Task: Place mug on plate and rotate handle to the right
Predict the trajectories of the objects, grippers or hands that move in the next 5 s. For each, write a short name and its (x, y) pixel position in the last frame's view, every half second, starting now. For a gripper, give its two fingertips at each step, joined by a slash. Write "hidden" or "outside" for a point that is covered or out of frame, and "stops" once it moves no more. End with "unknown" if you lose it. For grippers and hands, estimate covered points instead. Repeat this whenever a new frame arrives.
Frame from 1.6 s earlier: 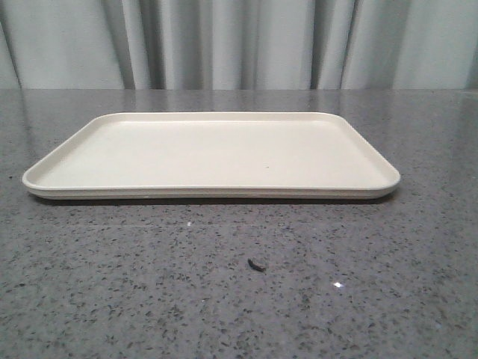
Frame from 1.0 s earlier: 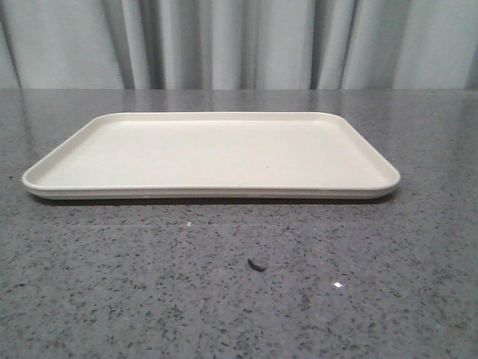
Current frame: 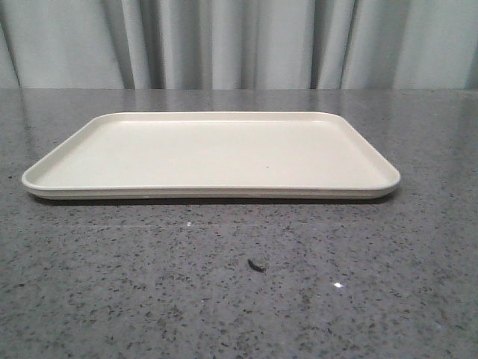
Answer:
white smiley mug with black handle: hidden hidden hidden hidden hidden hidden hidden hidden hidden (11, 46) (128, 79)

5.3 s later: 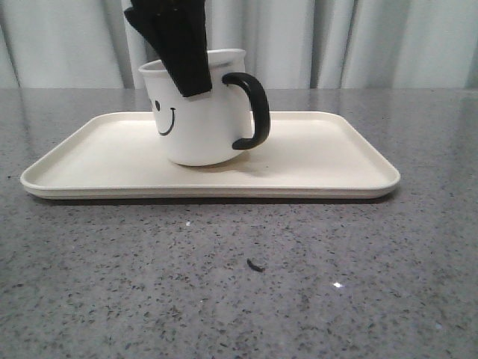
white smiley mug with black handle: (204, 108) (203, 114) (203, 114) (203, 114) (203, 114) (203, 114) (205, 114) (209, 114) (215, 97) (222, 101) (220, 120)
right gripper: outside outside outside outside outside (274, 35)/(325, 36) (230, 60)/(270, 61) (242, 75)/(257, 75) (235, 51)/(244, 51) (228, 51)/(235, 50) (221, 74)/(229, 73)

